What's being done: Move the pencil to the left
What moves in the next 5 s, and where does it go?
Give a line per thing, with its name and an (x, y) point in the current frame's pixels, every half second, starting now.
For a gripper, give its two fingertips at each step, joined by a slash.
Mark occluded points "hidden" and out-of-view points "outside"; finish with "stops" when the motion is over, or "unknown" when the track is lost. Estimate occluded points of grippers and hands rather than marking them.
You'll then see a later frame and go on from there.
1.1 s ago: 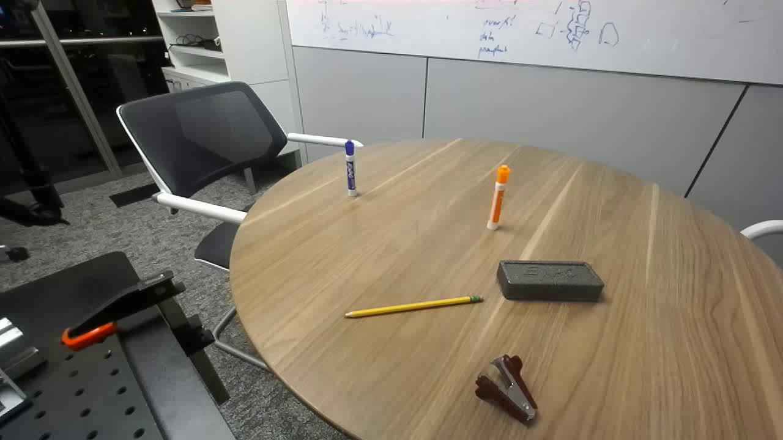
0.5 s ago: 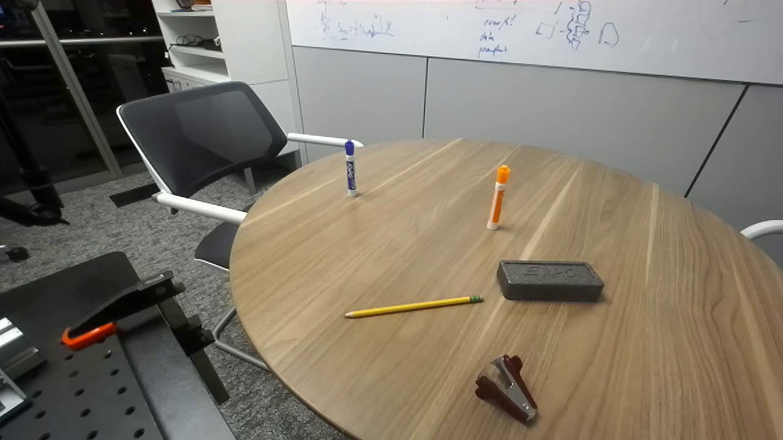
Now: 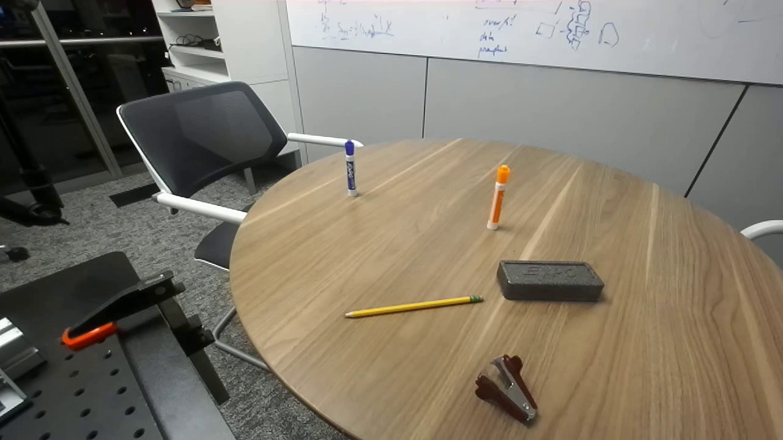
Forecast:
yellow pencil: (415, 307) (415, 307) (415, 307) (415, 307) (415, 307) (415, 307) (410, 300) (372, 248) (335, 196) (309, 155) (335, 169)
gripper: outside (195, 104)/(190, 60) (373, 179)/(363, 128) (411, 254)/(401, 208) (415, 303)/(408, 256) (434, 330)/(426, 280) (431, 317)/(427, 289) (423, 316)/(422, 310) (381, 231)/(380, 227) (316, 158)/(316, 155) (355, 174)/(355, 171)

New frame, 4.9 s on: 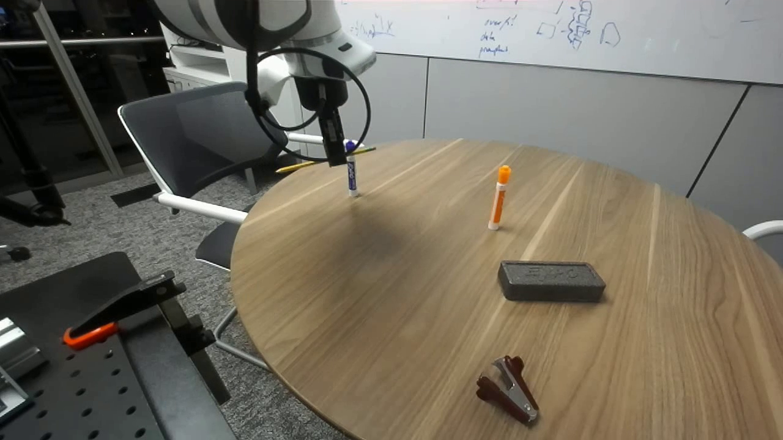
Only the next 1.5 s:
yellow pencil: (325, 160) (362, 193) (366, 211) (367, 227)
gripper: (339, 167)/(339, 164) (376, 201)/(375, 198) (377, 233)/(377, 230) (384, 226)/(380, 207)

